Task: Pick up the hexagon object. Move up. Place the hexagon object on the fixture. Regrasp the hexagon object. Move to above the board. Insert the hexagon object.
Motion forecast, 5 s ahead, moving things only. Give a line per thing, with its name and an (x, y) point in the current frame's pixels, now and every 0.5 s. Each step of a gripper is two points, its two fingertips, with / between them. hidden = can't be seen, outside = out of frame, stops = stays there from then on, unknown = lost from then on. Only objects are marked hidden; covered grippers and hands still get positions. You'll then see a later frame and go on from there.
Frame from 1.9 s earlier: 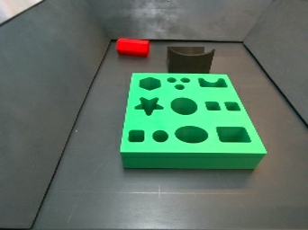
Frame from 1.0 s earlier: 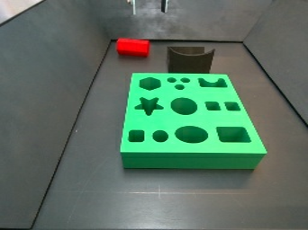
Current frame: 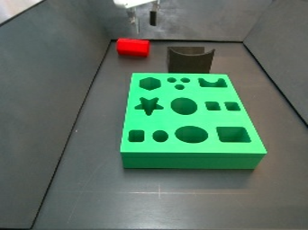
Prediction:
red hexagonal prism: (133, 48) (133, 48) (133, 48) (133, 48) (133, 48) (133, 48) (133, 46) (132, 41) (131, 28) (132, 12) (136, 5)
gripper: (153, 26)/(138, 33) (149, 35)/(135, 43) (145, 37)/(132, 45) (143, 44)/(130, 52) (143, 49)/(130, 58) (139, 53)/(133, 56) (138, 53)/(132, 57) (138, 46)/(132, 50) (138, 34)/(132, 38) (138, 16)/(131, 19) outside

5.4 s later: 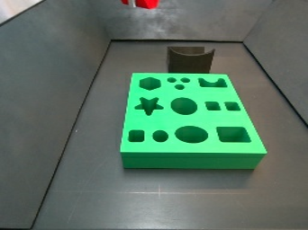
red hexagonal prism: (140, 0) (158, 1) (176, 1) (192, 2) (195, 0) (193, 5) (192, 29) (191, 49) stops
gripper: (148, 5)/(138, 7) (167, 14)/(153, 16) (185, 19)/(169, 20) (198, 8)/(183, 9) (204, 7)/(189, 7) (203, 10)/(188, 10) (200, 38)/(186, 37) (198, 56)/(186, 56) (209, 47)/(180, 46) (214, 22)/(183, 21) (221, 4)/(185, 1)

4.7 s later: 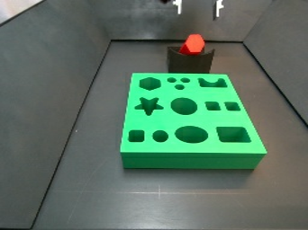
red hexagonal prism: (192, 49) (192, 49) (192, 49) (192, 49) (192, 49) (192, 49) (192, 49) (192, 49) (192, 49) (192, 49) (193, 38)
gripper: (216, 18)/(183, 17) (221, 2)/outside (220, 3)/outside (218, 2)/outside outside outside outside (209, 13)/(177, 11) (205, 34)/(175, 33) (203, 48)/(175, 47) (203, 48)/(175, 47)

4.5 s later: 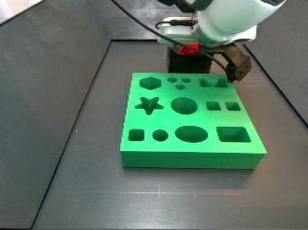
red hexagonal prism: (192, 49) (193, 38) (195, 26) (198, 12) (202, 0) hidden hidden hidden hidden hidden (166, 1)
gripper: (203, 48)/(175, 47) (203, 48)/(175, 47) (199, 35)/(186, 34) (207, 11)/(193, 10) outside outside outside outside outside outside outside

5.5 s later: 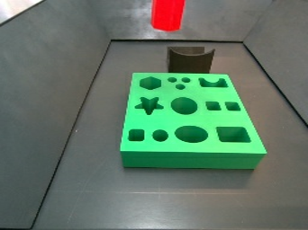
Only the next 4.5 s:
red hexagonal prism: (168, 4) (167, 20) (166, 36) (161, 45) (157, 54) (154, 58) (153, 60) (151, 62) (151, 71) (151, 82)
gripper: outside (182, 5)/(162, 1) (178, 28)/(160, 25) (175, 39)/(158, 35) (168, 49)/(151, 46) (163, 53)/(147, 49) (162, 54)/(146, 50) (162, 55)/(146, 51) (161, 65)/(145, 62) (160, 76)/(145, 73)

